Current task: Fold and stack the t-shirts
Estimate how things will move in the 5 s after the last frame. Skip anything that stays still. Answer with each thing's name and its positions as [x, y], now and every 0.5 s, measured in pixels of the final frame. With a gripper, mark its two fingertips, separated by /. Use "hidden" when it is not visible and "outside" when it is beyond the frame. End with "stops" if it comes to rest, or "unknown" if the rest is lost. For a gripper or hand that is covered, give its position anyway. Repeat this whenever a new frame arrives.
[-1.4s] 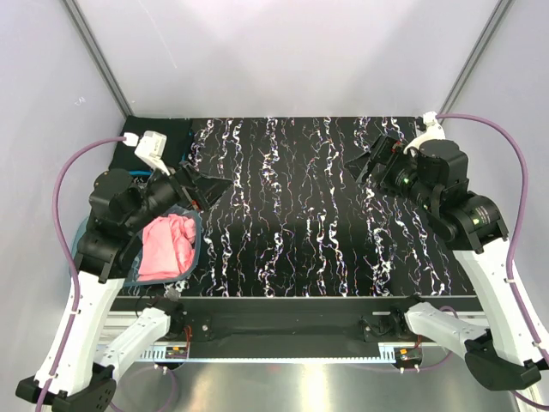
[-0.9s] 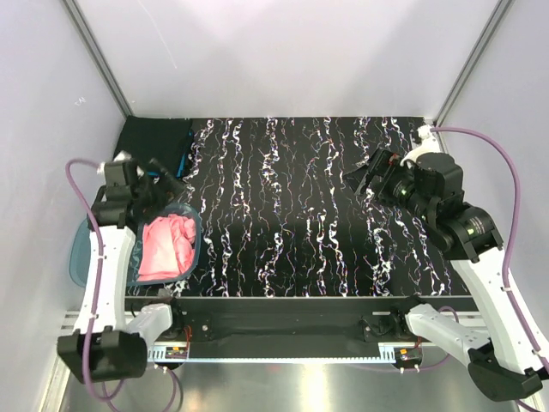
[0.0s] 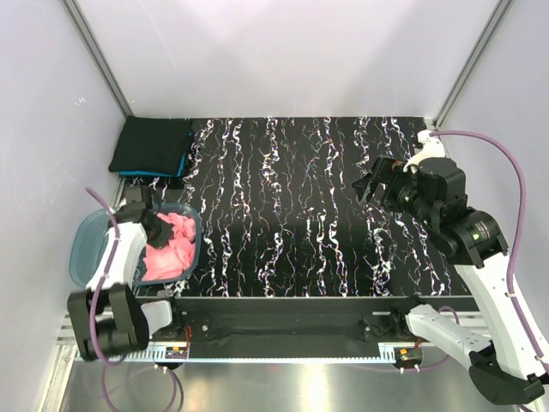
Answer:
pink t-shirt: [170, 248] [229, 234] [288, 220] [313, 214] [316, 214] [317, 213] [317, 212] [316, 210] [336, 165] [331, 154] [322, 169]
robot's left gripper: [170, 239]/[170, 239] [169, 96]/[170, 96] [256, 213]/[271, 208] [253, 231]/[270, 229] [233, 235]/[253, 229] [240, 228]/[249, 226] [246, 221]/[246, 221] [244, 209]/[244, 209] [190, 124]/[190, 124] [187, 130]/[187, 130] [160, 154]/[160, 154]
robot's right gripper: [355, 184]/[384, 188] [361, 171]/[391, 176] [350, 183]/[378, 191] [344, 204]/[356, 209] [355, 201]/[369, 209] [353, 178]/[368, 184] [355, 172]/[364, 175] [359, 172]/[359, 172] [438, 73]/[438, 73] [441, 93]/[441, 93] outside

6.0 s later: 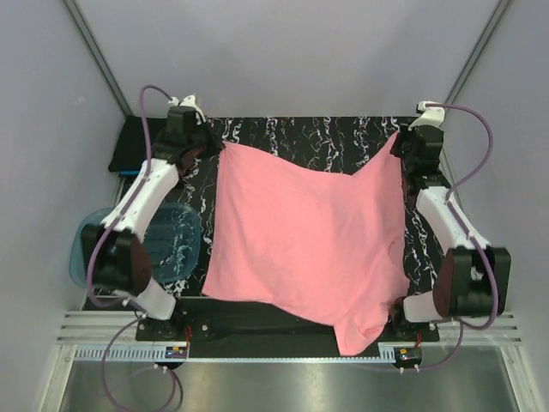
pink t-shirt: [309, 236] [307, 215] [305, 193] [310, 109] [332, 151] [354, 191] [335, 157] [311, 131] [357, 107] [352, 219] [321, 234]
robot's left gripper: [223, 146]/[223, 146] [220, 139]/[220, 139] [216, 126]/[216, 126] [153, 51]/[153, 51] [154, 84]/[154, 84] [157, 100]/[157, 100] [175, 89]/[175, 89] [194, 67]/[194, 67] [159, 87]/[159, 87] [147, 150]/[147, 150] [176, 130]/[176, 130]
robot's right gripper: [400, 134]/[400, 134] [386, 127]/[386, 127] [395, 102]/[395, 102] [498, 4]/[498, 4] [532, 49]/[532, 49] outside [498, 41]/[498, 41] [444, 30]/[444, 30] [515, 44]/[515, 44] outside [477, 106]/[477, 106]

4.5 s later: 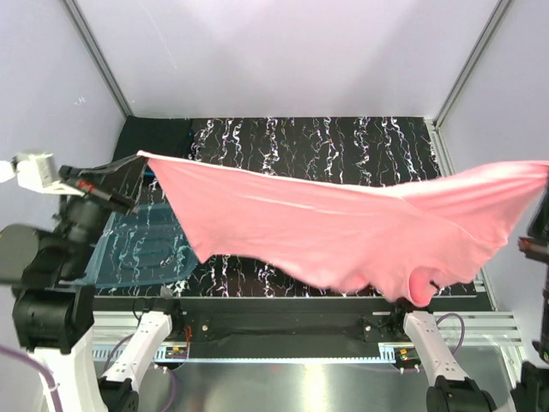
pink t-shirt: [352, 227] [318, 234] [311, 220] [304, 205] [304, 204] [304, 200] [307, 191] [308, 189] [308, 193] [309, 198] [310, 204]
robot's left gripper: [144, 151]/[144, 151] [180, 130]/[180, 130] [213, 147]/[213, 147] [217, 126]/[217, 126] [217, 129]/[217, 129] [224, 124]/[224, 124] [225, 116]/[225, 116] [222, 123]/[222, 123] [217, 133]/[217, 133] [216, 143]/[216, 143] [217, 161]/[217, 161]
robot's right gripper: outside [463, 105]/[463, 105] [392, 129]/[392, 129] [383, 126]/[383, 126] [388, 127]/[388, 127] [394, 124]/[394, 124] [397, 112]/[397, 112] [398, 129]/[398, 129] [405, 131]/[405, 131] [399, 160]/[399, 160] [395, 182]/[395, 182]

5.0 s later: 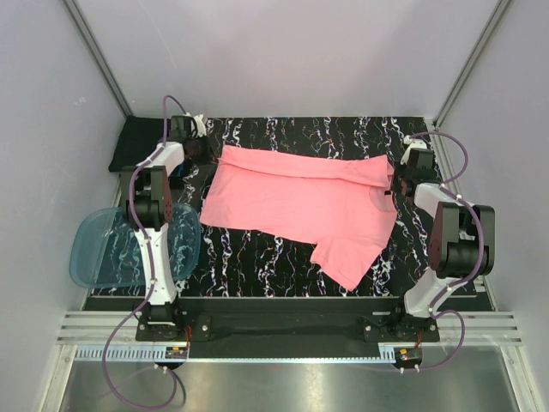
robot's left gripper: [217, 161]/[217, 161] [209, 164]/[215, 162] [232, 163]/[240, 162] [226, 174]/[234, 172] [225, 164]/[234, 162] [224, 161]/[233, 158] [223, 160]/[232, 157] [220, 156]/[230, 154] [222, 159]/[231, 156] [223, 164]/[232, 161] [284, 182]/[293, 181]
robot's right gripper: [396, 183]/[396, 183] [394, 192]/[398, 193] [380, 167]/[389, 169] [358, 174]/[368, 175] [355, 172]/[363, 173] [355, 173]/[363, 174] [357, 175]/[359, 175] [358, 177]/[358, 177] [354, 179]/[354, 179] [351, 197]/[357, 198] [388, 192]/[393, 195]

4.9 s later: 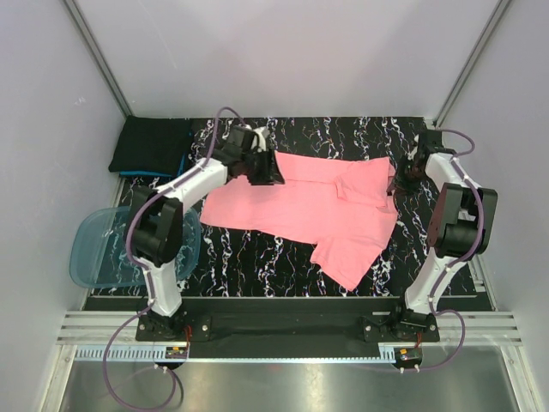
robot's left gripper: [273, 183]/[282, 181] [313, 189]/[322, 187] [328, 191]/[338, 188] [333, 195]/[345, 191] [338, 195]/[345, 192] [343, 192]/[343, 192] stops
robot's right gripper: [388, 191]/[393, 194] [386, 204]/[390, 206] [388, 203]/[388, 203] [385, 203]/[389, 206] [385, 203]/[389, 205] [387, 204]/[387, 204] [389, 201]/[389, 201] [382, 202]/[386, 204] stops

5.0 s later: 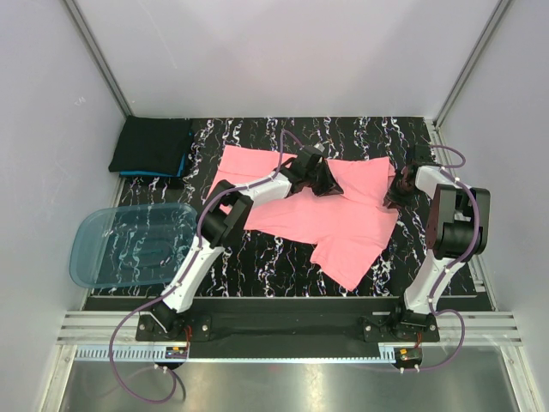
robot's left gripper: [341, 191]/[341, 191] [341, 191]/[341, 191] [340, 193]/[340, 193] [335, 195]/[335, 195] [333, 196]/[333, 196] [325, 199]/[327, 198] [286, 164]/[294, 161] [250, 166]/[257, 163] [246, 166]/[253, 163] [249, 166]/[256, 162] [251, 158]/[258, 154]
robot's right gripper: [385, 204]/[388, 206] [387, 205]/[387, 205] [392, 198]/[392, 198] [389, 197]/[389, 197] [388, 205]/[388, 205] [383, 210]/[387, 213] [386, 180]/[394, 184] [395, 179]/[395, 179] [399, 174]/[399, 174] [394, 164]/[398, 166] [392, 160]/[395, 163]

